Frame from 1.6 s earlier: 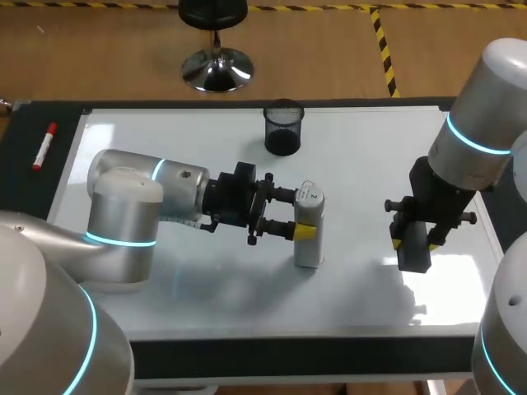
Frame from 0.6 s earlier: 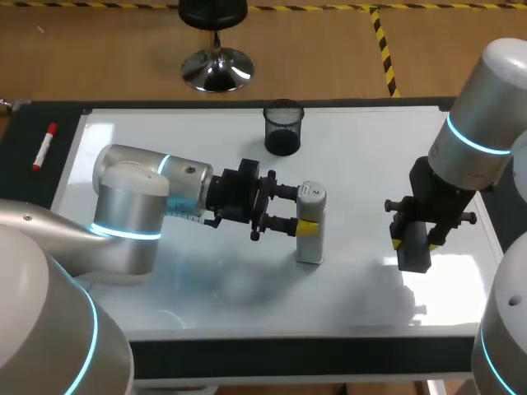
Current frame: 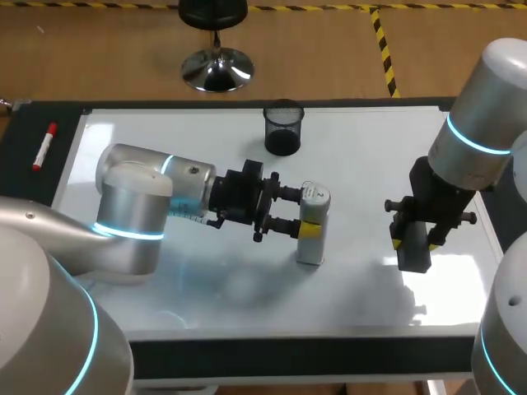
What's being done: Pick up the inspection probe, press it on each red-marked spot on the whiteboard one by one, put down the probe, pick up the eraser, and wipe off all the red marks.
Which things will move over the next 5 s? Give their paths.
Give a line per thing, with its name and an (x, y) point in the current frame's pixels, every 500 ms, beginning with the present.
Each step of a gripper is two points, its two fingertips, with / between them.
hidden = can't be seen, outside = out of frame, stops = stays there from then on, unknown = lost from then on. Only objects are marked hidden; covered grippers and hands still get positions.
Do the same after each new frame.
white inspection probe: (313, 225) (313, 225) (314, 225) (314, 225) (314, 224) (314, 221) (314, 219) (311, 210) (303, 198) (282, 181) (253, 167)
robot's left gripper: (325, 207)/(322, 227) (326, 206)/(323, 226) (326, 206)/(323, 226) (326, 206)/(323, 226) (327, 207)/(323, 228) (325, 207)/(321, 228) (326, 196)/(323, 218) (325, 190)/(322, 211) (316, 175)/(313, 196) (292, 158)/(290, 178) (262, 145)/(261, 164)

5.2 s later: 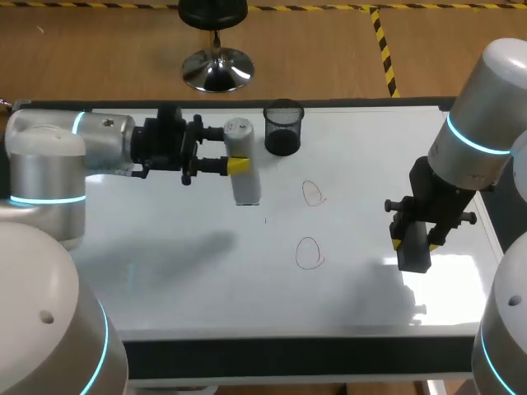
white inspection probe: (242, 161) (218, 153) (207, 154) (202, 155) stops
black whiteboard eraser: (413, 244) (413, 244) (413, 244) (413, 244) (410, 244) (407, 243) (385, 232) (354, 229) (329, 233) (310, 242) (292, 250)
robot's left gripper: (250, 138)/(249, 158) (226, 130)/(225, 150) (212, 131)/(210, 151) stops
robot's right gripper: (395, 248)/(419, 252) (395, 248)/(419, 252) (395, 248)/(419, 252) (395, 248)/(419, 252) (395, 248)/(419, 252) (391, 246)/(416, 251) (370, 236)/(395, 239) (339, 228)/(363, 230) (311, 235)/(335, 238) (289, 243)/(312, 247) (272, 250)/(295, 254)

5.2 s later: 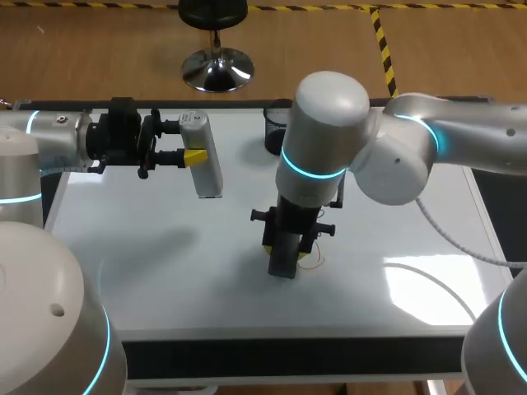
black whiteboard eraser: (285, 253) (293, 257) (304, 259) (319, 258) (328, 251) (305, 241) (289, 230) (291, 237) (302, 245) (322, 248) (345, 247)
robot's right gripper: (272, 252)/(295, 257) (278, 257)/(300, 263) (291, 264)/(313, 271) (314, 270)/(336, 278) (314, 254)/(337, 259) (292, 245)/(314, 249) (276, 235)/(299, 237) (275, 241)/(297, 244) (288, 250)/(310, 255) (309, 253)/(331, 259) (329, 257)/(351, 265)

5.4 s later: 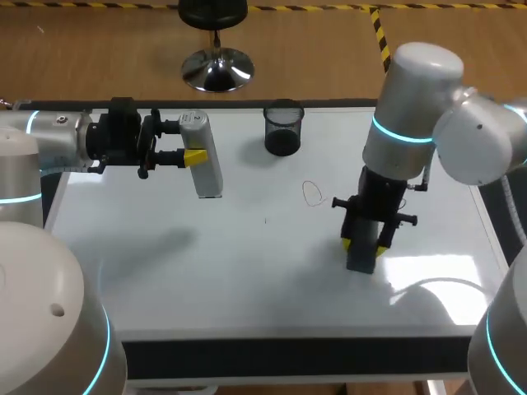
white inspection probe: (202, 155) (202, 155) (202, 155) (203, 155) (206, 156) (209, 158) (225, 157) (256, 157) (276, 152) (295, 145) (313, 138)
black whiteboard eraser: (363, 246) (383, 237) (402, 230) (414, 227) (416, 228) stops
robot's left gripper: (209, 130)/(207, 149) (209, 130)/(207, 149) (209, 130)/(207, 149) (209, 130)/(207, 149) (209, 130)/(207, 149) (209, 130)/(207, 150) (232, 135)/(229, 155) (263, 134)/(260, 153) (292, 132)/(289, 151) (312, 126)/(310, 144) (323, 116)/(321, 134)
robot's right gripper: (349, 251)/(372, 257) (369, 238)/(393, 241) (389, 231)/(415, 233) (401, 229)/(427, 231) stops

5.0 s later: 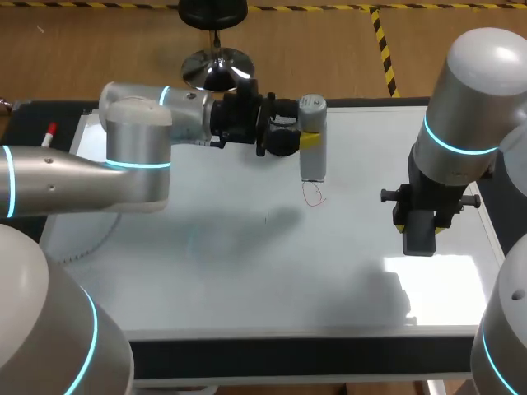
white inspection probe: (313, 138) (314, 141) (317, 145) (320, 150) (320, 152) (320, 154) stops
robot's left gripper: (323, 116)/(321, 134) (326, 118)/(324, 136) (326, 122)/(325, 140) (331, 131)/(331, 148) (330, 133)/(329, 150) (332, 137)/(332, 153) stops

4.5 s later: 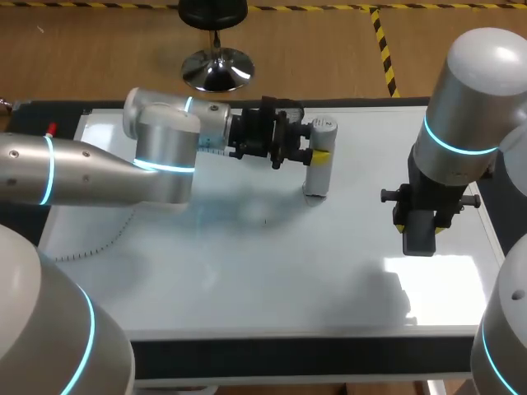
white inspection probe: (320, 156) (320, 156) (321, 155) (326, 141) (323, 130) (314, 122) (294, 108) (271, 96) (249, 89) (230, 85) (219, 83)
robot's left gripper: (330, 138)/(330, 154) (331, 138)/(330, 154) (332, 135)/(331, 151) (335, 120)/(334, 137) (338, 111)/(336, 128) (327, 101)/(326, 117) (301, 85)/(300, 101) (279, 74)/(278, 90) (256, 66)/(255, 81) (238, 63)/(237, 79) (224, 60)/(223, 75)

